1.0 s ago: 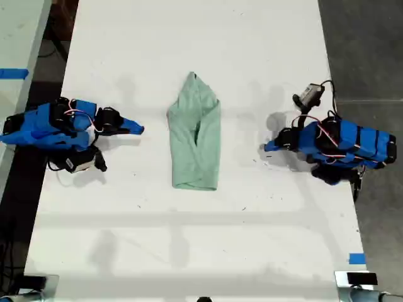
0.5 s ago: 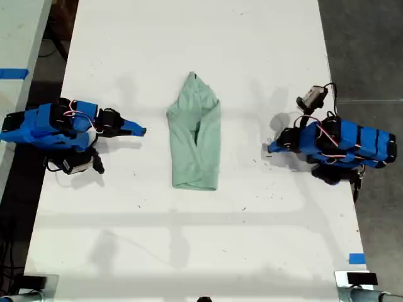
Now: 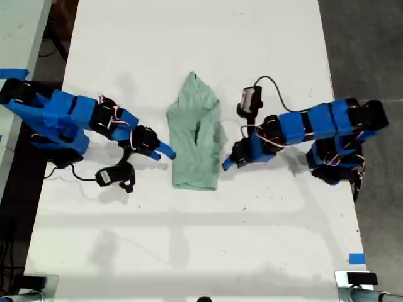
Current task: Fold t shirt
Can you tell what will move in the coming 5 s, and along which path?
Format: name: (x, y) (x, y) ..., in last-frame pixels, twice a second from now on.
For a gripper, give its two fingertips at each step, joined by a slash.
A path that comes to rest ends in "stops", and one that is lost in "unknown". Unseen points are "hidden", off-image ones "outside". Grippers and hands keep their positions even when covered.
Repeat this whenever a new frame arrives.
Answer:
green t-shirt: (195, 135) (195, 135) (194, 134) (193, 134) (194, 132) (195, 115) (195, 108) stops
robot's left gripper: (165, 158)/(173, 157) (180, 181)/(192, 183) (184, 182)/(185, 182) (185, 183)/(186, 183) (183, 180)/(184, 180) (187, 120)/(187, 120) (172, 87)/(184, 84) (145, 84)/(146, 84) (137, 153)/(138, 152) (135, 160)/(137, 159) (137, 156)/(140, 155)
robot's right gripper: (233, 164)/(242, 164) (219, 178)/(231, 177) (214, 180)/(226, 179) (206, 179)/(210, 178) (211, 177)/(213, 176) (206, 110)/(207, 111) (220, 78)/(235, 84) (252, 101)/(253, 102) (265, 154)/(265, 155) (270, 162)/(270, 162) (270, 162)/(270, 162)

